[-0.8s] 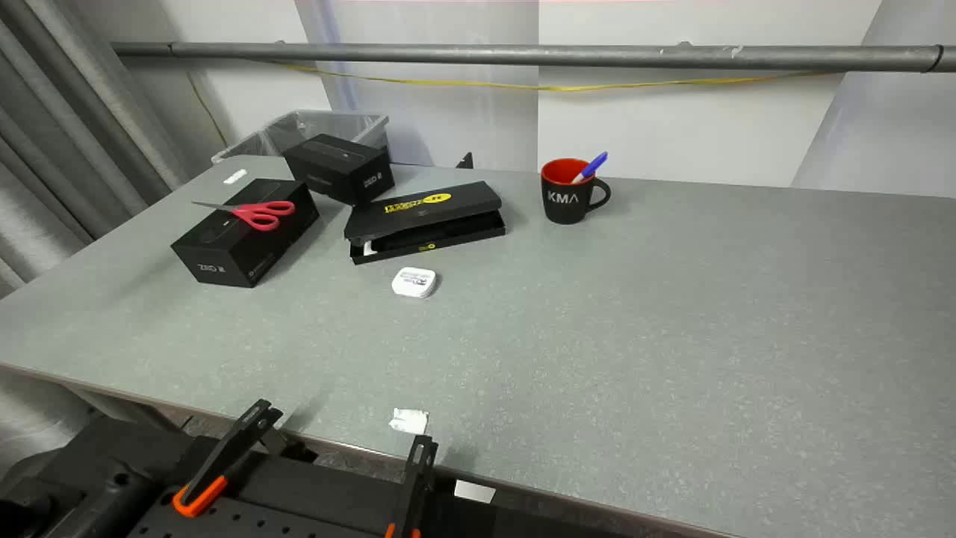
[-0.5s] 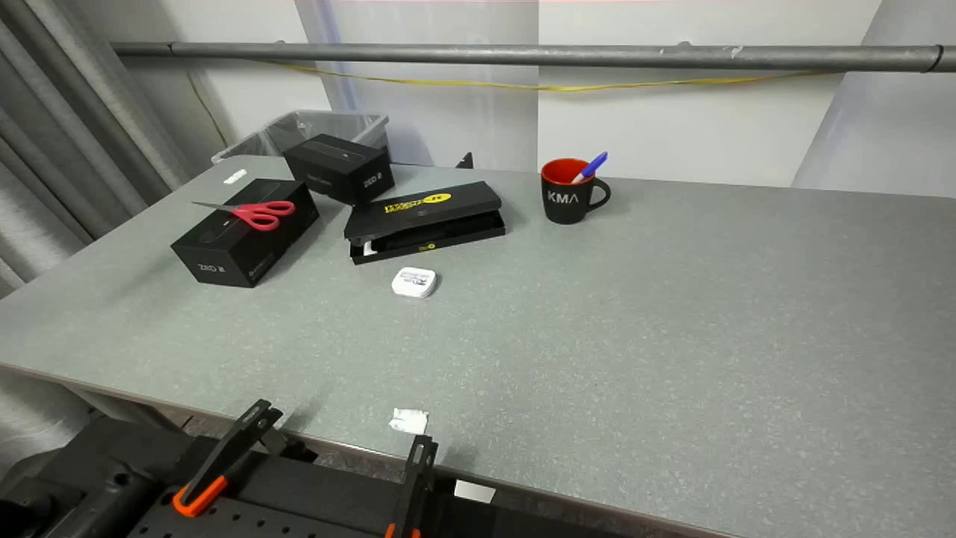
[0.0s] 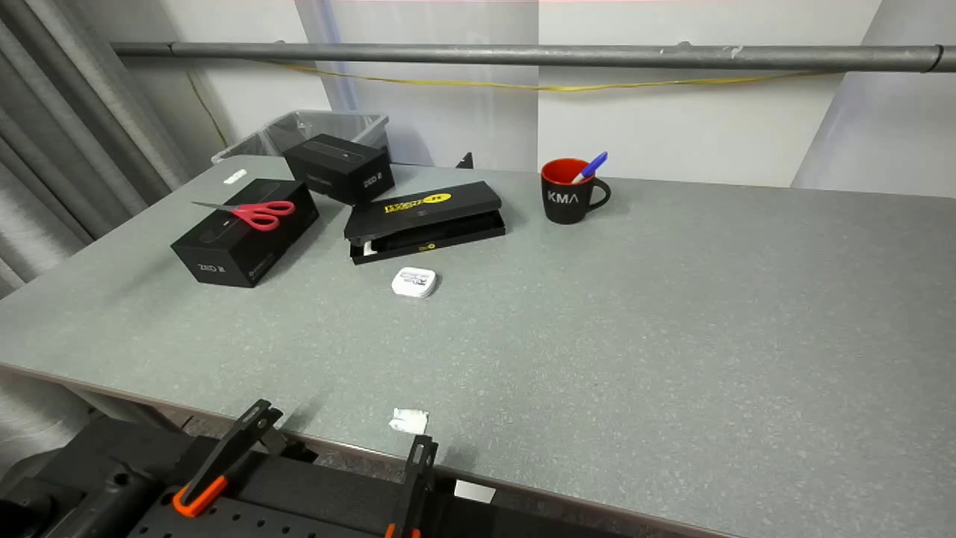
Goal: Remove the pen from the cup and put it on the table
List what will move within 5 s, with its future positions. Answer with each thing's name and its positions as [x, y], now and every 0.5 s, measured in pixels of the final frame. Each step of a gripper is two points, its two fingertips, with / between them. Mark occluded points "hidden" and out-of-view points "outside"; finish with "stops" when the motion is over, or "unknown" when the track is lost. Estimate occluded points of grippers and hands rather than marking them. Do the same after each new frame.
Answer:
gripper: outside outside outside outside [555, 41]/[498, 21] [571, 115]/[529, 97] [574, 113]/[534, 95] [585, 156]/[557, 136] [616, 169]/[594, 147] [620, 178]/[608, 163] [615, 173]/[614, 172]

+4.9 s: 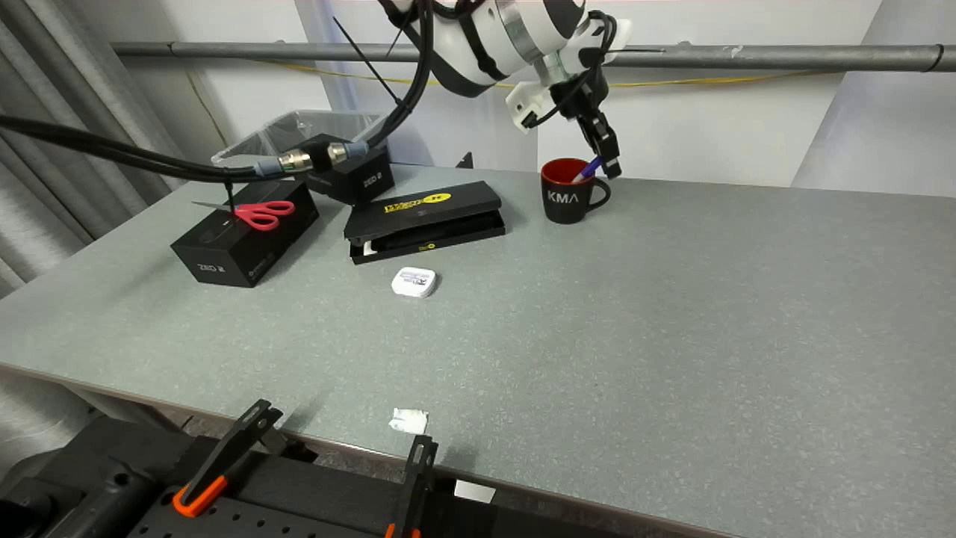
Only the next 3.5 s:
blue-capped marker pen: [581, 176] [579, 164] [580, 145] [574, 128] [525, 223] [495, 304] [500, 317] [506, 329]
gripper: [617, 176]/[613, 171] [615, 172]/[614, 170] [623, 131]/[622, 129] [621, 97]/[620, 96] [557, 221]/[555, 220] [520, 293]/[518, 292] [531, 282]/[514, 273] [540, 254]/[509, 240]

